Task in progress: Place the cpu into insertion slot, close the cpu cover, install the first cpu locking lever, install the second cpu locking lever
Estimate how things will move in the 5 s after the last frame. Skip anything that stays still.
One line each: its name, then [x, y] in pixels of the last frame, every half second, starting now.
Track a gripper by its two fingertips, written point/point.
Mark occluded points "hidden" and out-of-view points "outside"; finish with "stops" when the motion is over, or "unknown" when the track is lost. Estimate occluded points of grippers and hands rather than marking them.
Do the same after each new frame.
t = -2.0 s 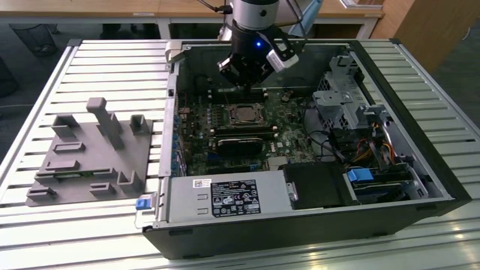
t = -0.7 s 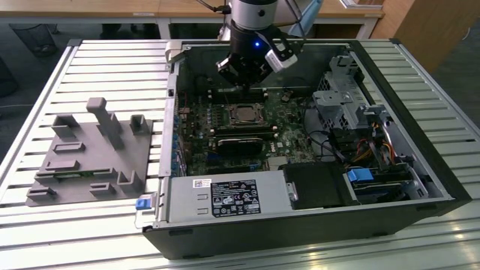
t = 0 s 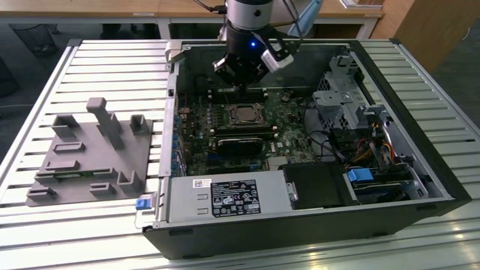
gripper: [241, 101]/[241, 101] [239, 101]/[239, 101] [231, 101]/[231, 101] [226, 101]/[226, 102] [223, 102]/[223, 102] [221, 101]/[221, 101] [220, 99]/[219, 99] [219, 98]/[219, 98] [219, 96]/[219, 96] [224, 95]/[224, 95] [230, 96]/[230, 96]

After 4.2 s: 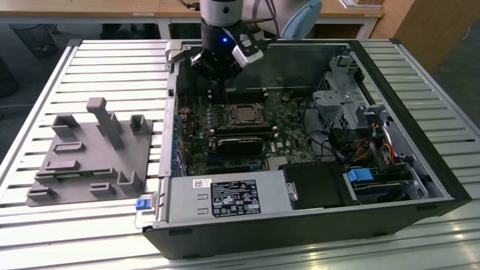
metal CPU locking lever: [227, 96] [230, 96] [232, 97] [234, 97] [236, 98] [237, 98] [238, 99] [239, 100] stops
gripper: [221, 95]/[221, 95] [227, 96]/[226, 96] [233, 96]/[232, 96] [235, 97]/[235, 97] [235, 96]/[235, 96] [238, 95]/[237, 95] [241, 96]/[240, 96] [244, 98]/[244, 98] [245, 99]/[245, 99] [248, 100]/[248, 100] [249, 102]/[249, 102]

